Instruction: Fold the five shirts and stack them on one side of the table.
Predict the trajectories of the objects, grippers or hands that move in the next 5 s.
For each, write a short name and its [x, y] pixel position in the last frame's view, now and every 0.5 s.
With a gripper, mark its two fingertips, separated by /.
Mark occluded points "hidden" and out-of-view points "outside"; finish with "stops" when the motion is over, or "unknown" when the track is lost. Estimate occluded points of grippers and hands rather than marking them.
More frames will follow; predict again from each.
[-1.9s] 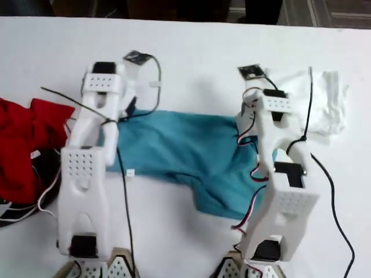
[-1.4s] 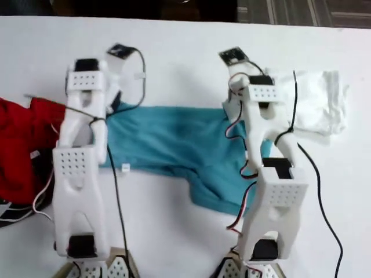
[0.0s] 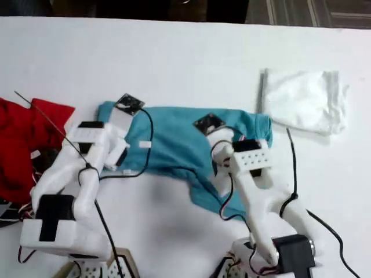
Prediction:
right gripper: [219, 186]/[227, 183] [208, 191]/[218, 186] [214, 199]/[224, 195] [225, 193]/[229, 191] [229, 189]/[233, 187] [230, 189]/[235, 187] [232, 191]/[240, 188] [250, 176]/[259, 174] [262, 164]/[270, 163] [239, 189]/[250, 186] [219, 203]/[232, 198]

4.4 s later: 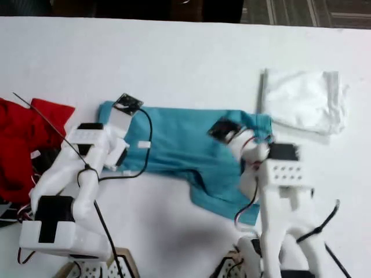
teal shirt: [188, 153] [188, 153] [188, 153] [188, 153] [189, 155] [190, 158] [190, 159] [190, 159] [190, 159] [190, 160] [186, 150]
right gripper: [243, 186]/[253, 184] [223, 200]/[235, 196] [219, 202]/[230, 198] [225, 191]/[231, 189] [229, 194]/[233, 193] [232, 203]/[236, 202] [225, 212]/[234, 208] [219, 215]/[230, 211] [216, 209]/[227, 204] [221, 204]/[225, 202] [218, 173]/[222, 171]

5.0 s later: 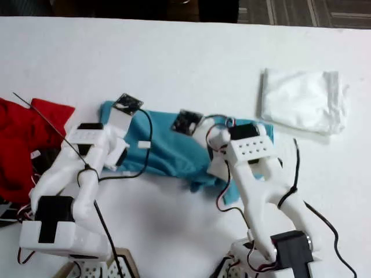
teal shirt: [186, 150] [182, 143] [182, 140] [182, 140] [182, 138] [182, 137] [181, 138] [180, 139] stops
left gripper: [113, 164]/[104, 160] [113, 164]/[104, 160] [113, 164]/[104, 160] [113, 164]/[104, 160] [113, 164]/[104, 160] [113, 164]/[104, 160] [109, 162]/[100, 159] [95, 156]/[86, 154] [90, 150]/[81, 148] [98, 144]/[89, 141] [115, 140]/[106, 137]
right gripper: [218, 173]/[222, 171] [223, 143]/[227, 141] [235, 113]/[239, 112] [232, 139]/[241, 137] [249, 143]/[258, 141] [260, 132]/[269, 131] [219, 131]/[227, 129] [174, 143]/[182, 139] [173, 158]/[180, 153] [190, 149]/[198, 145] [203, 145]/[213, 142]

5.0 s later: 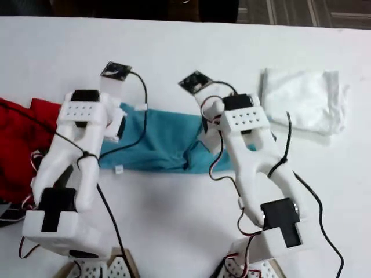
left gripper: [115, 140]/[106, 137] [117, 146]/[108, 144] [111, 142]/[103, 140] [107, 137]/[98, 135] stops
right gripper: [203, 145]/[213, 142] [202, 125]/[208, 122] [193, 123]/[200, 121] [187, 121]/[195, 118] [187, 120]/[193, 117] [185, 116]/[191, 114] [206, 126]/[214, 124] [226, 136]/[236, 134] [238, 137]/[248, 135] [238, 128]/[244, 127] [246, 125]/[250, 124]

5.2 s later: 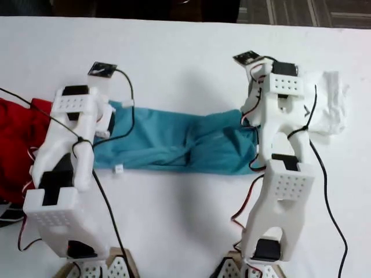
left gripper: [106, 134]/[97, 132] [106, 134]/[97, 132] [105, 135]/[96, 133] [103, 136]/[94, 134] [102, 136]/[93, 134] [101, 136]/[93, 134] [101, 136]/[93, 134] [100, 134]/[87, 133] [101, 132]/[81, 132] [112, 136]/[87, 134] [120, 136]/[98, 134]
right gripper: [250, 125]/[254, 124] [255, 137]/[262, 136] [242, 138]/[251, 136] [221, 133]/[231, 131] [230, 136]/[235, 134] [233, 127]/[237, 126] [233, 120]/[238, 119] [240, 118]/[248, 117] [255, 116]/[265, 115] [262, 131]/[274, 130] [269, 153]/[279, 152]

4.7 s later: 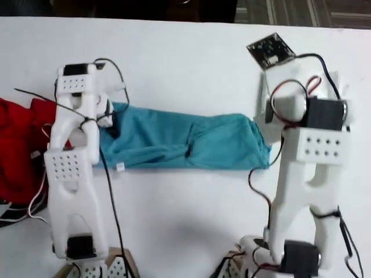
teal shirt: [179, 139] [174, 140] [170, 141] [183, 140] [198, 138] stops
left gripper: [117, 137]/[89, 135] [122, 135]/[104, 133] [127, 132]/[119, 131] [170, 133]/[166, 131] [214, 133]/[210, 130] [221, 130]/[215, 125] [216, 129]/[207, 122] [217, 140]/[210, 134] [233, 149]/[226, 143] [224, 142]/[218, 136] [235, 160]/[228, 153]
right gripper: [265, 137]/[277, 136] [271, 164]/[280, 164] [276, 190]/[284, 192] [281, 204]/[288, 207] [285, 207]/[292, 210] stops

